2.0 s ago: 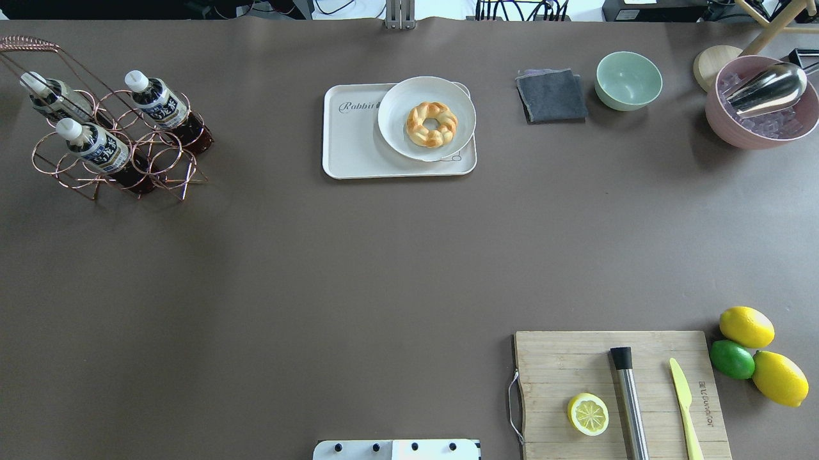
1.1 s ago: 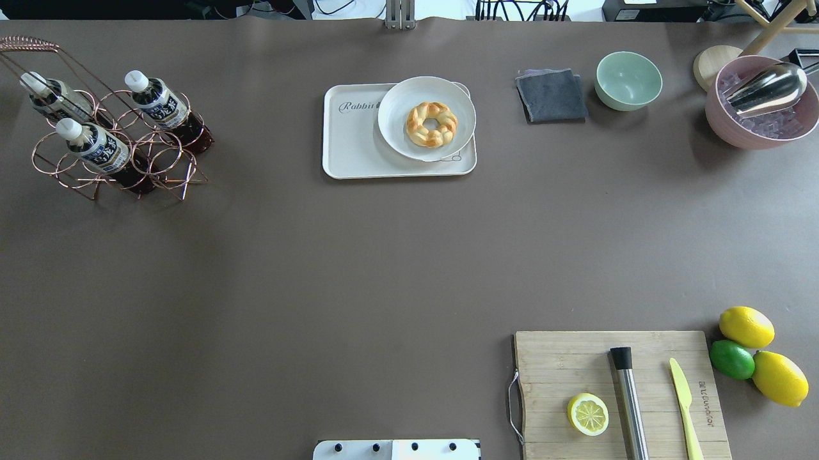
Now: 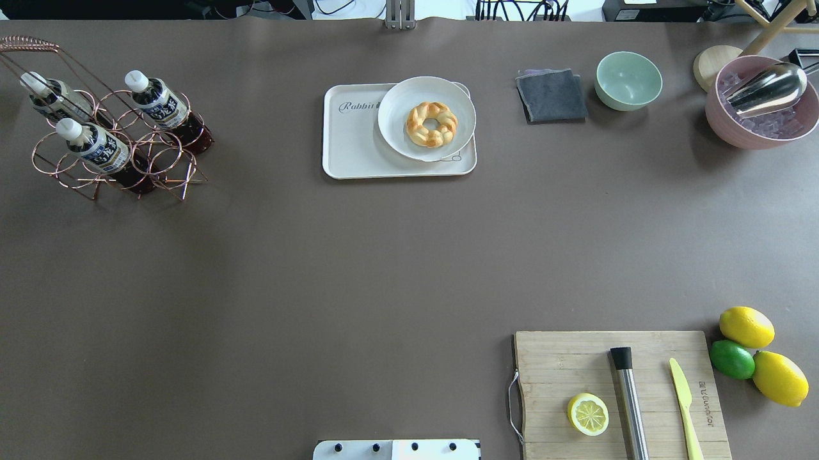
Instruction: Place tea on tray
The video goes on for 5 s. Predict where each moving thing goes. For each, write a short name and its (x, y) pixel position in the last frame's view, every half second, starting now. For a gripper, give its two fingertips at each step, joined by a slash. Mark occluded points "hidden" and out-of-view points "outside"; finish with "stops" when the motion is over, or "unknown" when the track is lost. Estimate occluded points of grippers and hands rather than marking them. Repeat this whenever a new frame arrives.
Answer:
tea bottle with white cap: (108, 156) (108, 156) (108, 156) (108, 156) (108, 156) (108, 156) (108, 156) (106, 152) (95, 141) (52, 118) (48, 118)
robot's left gripper: outside outside outside/(28, 110) (32, 110)/(86, 114) (57, 123)/(103, 126) (60, 125)/(99, 128) (57, 128)/(91, 131) (68, 126)/(86, 128) (21, 93)/(41, 95) outside outside

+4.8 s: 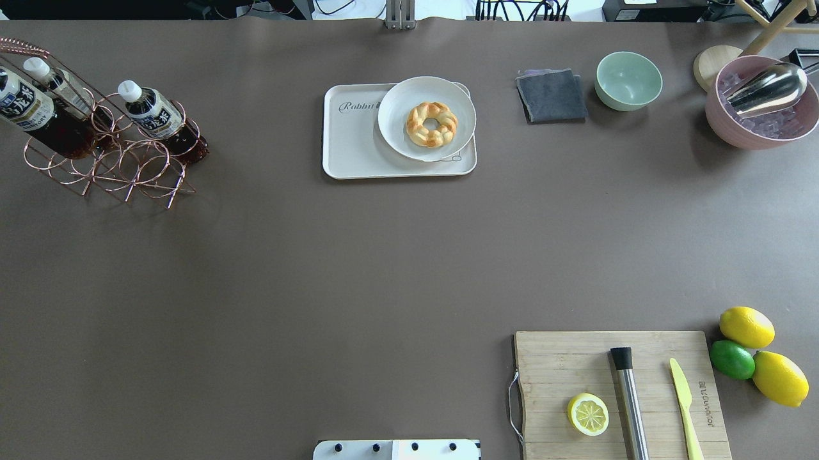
tea bottle with white cap: (43, 115) (57, 124) (201, 157) (324, 207) (375, 240) (389, 272) stops
robot's left gripper: outside (35, 92)/(59, 91) (198, 129)/(222, 127) (328, 191)/(350, 190) (366, 234)/(387, 233) (372, 249)/(393, 249) (368, 250)/(395, 250) (353, 240)/(408, 240) (262, 166)/(322, 170) (96, 104)/(158, 118) outside/(37, 102)
robot's right gripper: outside outside outside outside outside outside outside outside outside (714, 146)/(767, 151) (533, 201)/(596, 211)

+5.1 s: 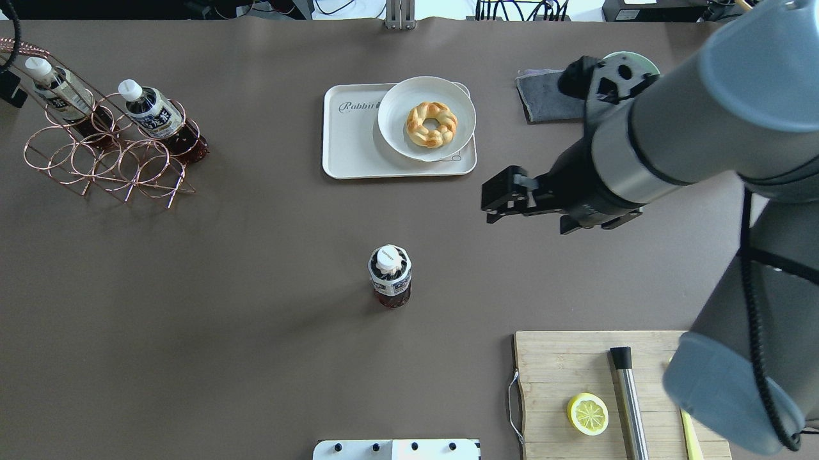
tea bottle with white cap: (390, 276) (390, 276) (390, 276) (390, 276) (390, 276) (390, 276) (389, 269) (390, 221) hidden hidden hidden
robot's left gripper: outside/(21, 102) outside outside outside outside outside outside outside outside outside outside
robot's right gripper: (496, 216)/(562, 226) (395, 259)/(465, 266) (353, 268)/(419, 269) (346, 265)/(404, 263) (353, 263)/(406, 260) (365, 262)/(404, 259) (374, 258)/(396, 257) (382, 208)/(404, 207) (344, 108)/(365, 108) (331, 70)/(350, 71) (331, 67)/(350, 67)

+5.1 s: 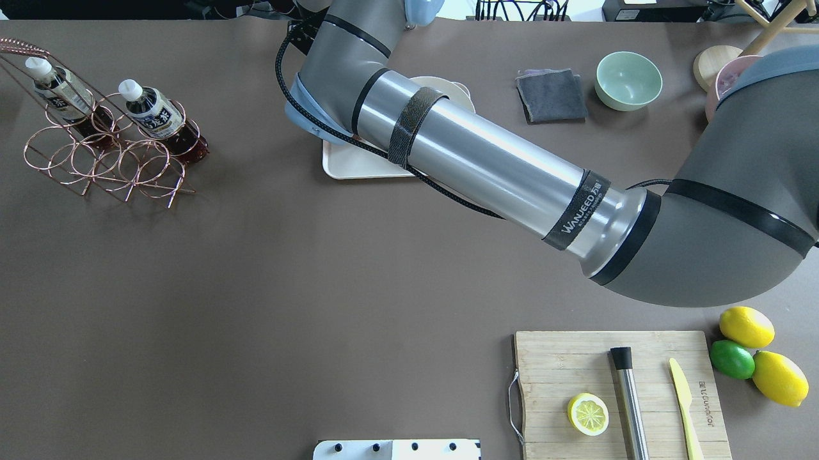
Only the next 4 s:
robot's right gripper: (330, 67)/(349, 68) (328, 68)/(348, 69) (323, 65)/(353, 67) (330, 23)/(388, 27) (489, 13)/(545, 10) (668, 45)/(717, 29) (812, 107)/outside outside outside

